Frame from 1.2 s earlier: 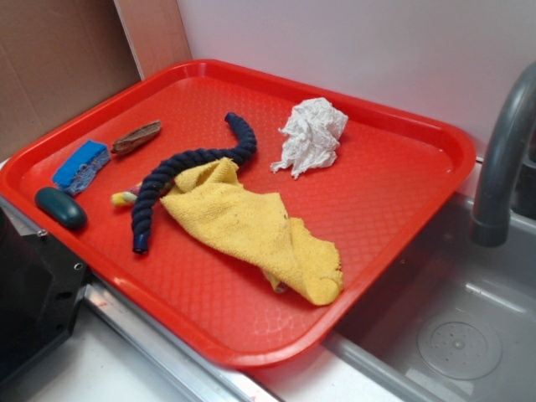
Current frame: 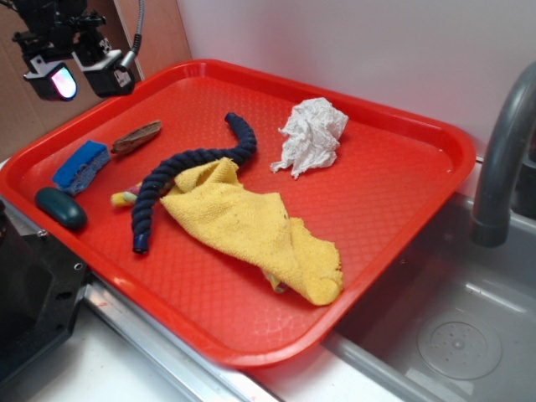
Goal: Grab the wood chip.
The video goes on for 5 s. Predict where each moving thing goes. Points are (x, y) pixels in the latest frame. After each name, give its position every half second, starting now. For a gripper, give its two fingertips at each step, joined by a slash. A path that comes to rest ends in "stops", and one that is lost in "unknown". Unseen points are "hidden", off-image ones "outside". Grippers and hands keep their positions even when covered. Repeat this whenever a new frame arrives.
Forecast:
brown wood chip: (137, 138) (137, 138) (135, 138) (133, 139) (135, 140) (136, 141) (136, 141) (136, 141) (128, 142) (119, 137) (96, 69)
robot's right gripper: (70, 94)/(117, 89) (72, 94)/(117, 89) (113, 131)/(155, 131) (127, 137)/(152, 139) (100, 63)/(112, 61) outside (103, 90)/(141, 81) (113, 143)/(158, 145) (125, 143)/(155, 144) (126, 145)/(148, 144) (104, 57)/(125, 55)

